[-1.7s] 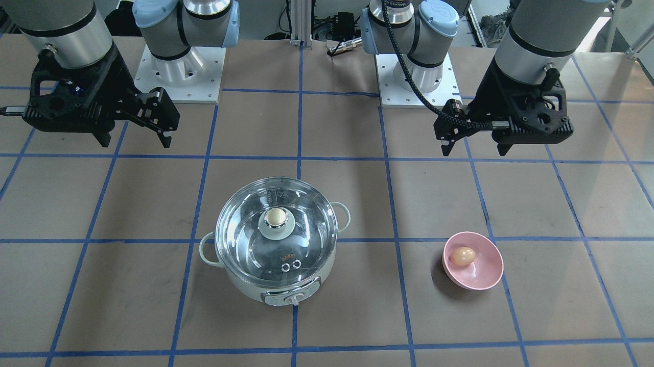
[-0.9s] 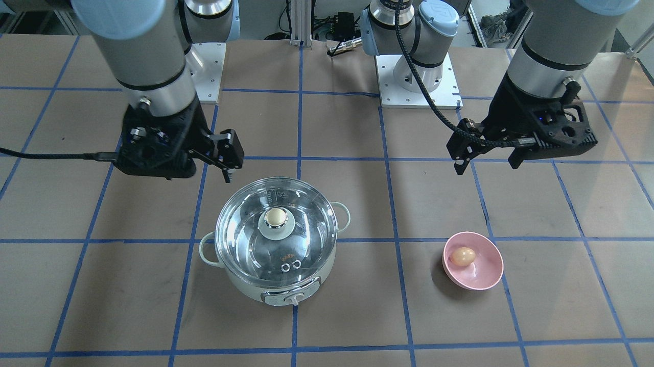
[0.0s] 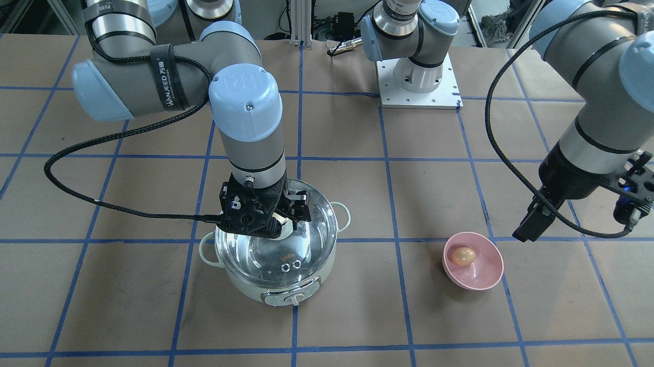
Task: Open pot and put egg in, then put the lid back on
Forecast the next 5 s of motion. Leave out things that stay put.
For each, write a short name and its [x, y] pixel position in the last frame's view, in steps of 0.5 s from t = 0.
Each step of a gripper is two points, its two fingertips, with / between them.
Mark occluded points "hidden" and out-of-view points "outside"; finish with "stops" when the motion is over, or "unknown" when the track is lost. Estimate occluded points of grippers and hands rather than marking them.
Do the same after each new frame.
glass pot lid: [276, 228] [276, 229] [277, 229] [204, 212] [109, 190] [40, 174] [38, 173] [41, 172] stops
robot's left gripper: [535, 203]/[518, 237] [508, 214]/[500, 248] [492, 229]/[486, 258] [484, 236]/[477, 265] [479, 242]/[472, 271] [476, 244]/[469, 272] [474, 245]/[467, 272] [473, 246]/[465, 273] [471, 246]/[463, 273] [467, 252]/[463, 269] [476, 249]/[471, 267]
robot's right gripper: [294, 226]/[249, 220] [296, 226]/[253, 221] [292, 224]/[268, 221] [246, 206]/[220, 203] [101, 180]/[71, 177] [38, 163]/[5, 160] [39, 162]/[7, 160] [41, 162]/[9, 159] stops

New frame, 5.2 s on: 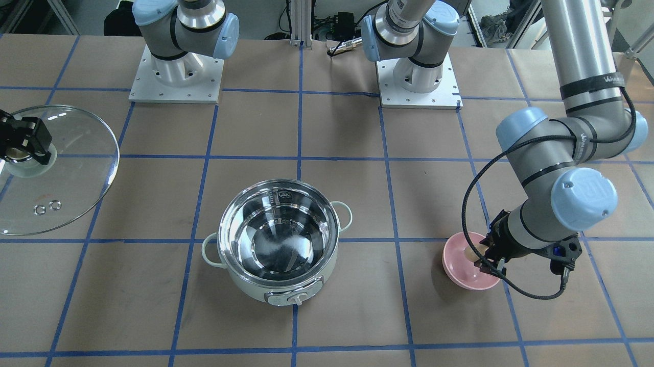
glass pot lid: [43, 169] [44, 157] [43, 155] [43, 153] [45, 152] [49, 152] [66, 154] [138, 174] [198, 192] [232, 205] [265, 219]
brown egg: [474, 253] [441, 235] [363, 222] [300, 216] [279, 230] [276, 240] [279, 247] [277, 240] stops
robot's left gripper: [483, 247]/[479, 265] [451, 229]/[448, 249] [364, 208]/[361, 228] [300, 207]/[297, 226] [281, 214]/[277, 233] [300, 207]/[282, 240] [383, 215]/[356, 242] [454, 196]/[417, 218] [485, 167]/[443, 185] [480, 156]/[435, 169] [480, 160]/[431, 161]
robot's right gripper: [45, 160]/[14, 158] [46, 148]/[15, 147] [44, 142]/[12, 140] [45, 142]/[14, 140] [46, 142]/[15, 141] [47, 142]/[15, 140] [67, 143]/[36, 141] [141, 158]/[111, 155] [224, 184]/[196, 184] [277, 213]/[252, 213] [285, 215]/[261, 215]

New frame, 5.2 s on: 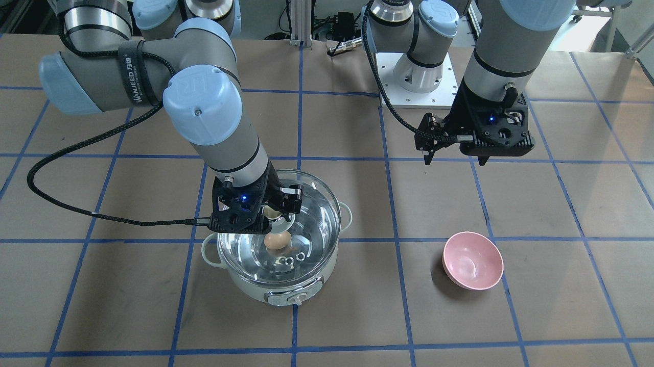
brown egg: [277, 241] [276, 243] [276, 246] [272, 238] [267, 226] [264, 218] stops
robot's left gripper: [477, 162]/[428, 162] [489, 167]/[439, 162] [490, 161]/[442, 162] [481, 157]/[434, 162] [480, 158]/[433, 161] [472, 138]/[425, 140] [481, 148]/[433, 150] [513, 154]/[466, 160] [499, 160]/[454, 165] [494, 160]/[449, 163] [495, 158]/[450, 161]
robot's right gripper: [289, 217]/[265, 217] [292, 223]/[269, 223] [290, 222]/[267, 220] [288, 221]/[265, 219] [285, 223]/[262, 221] [294, 222]/[251, 220] [257, 201]/[206, 202] [160, 163]/[98, 166] [170, 148]/[109, 151] [180, 146]/[119, 150] [188, 145]/[129, 150]

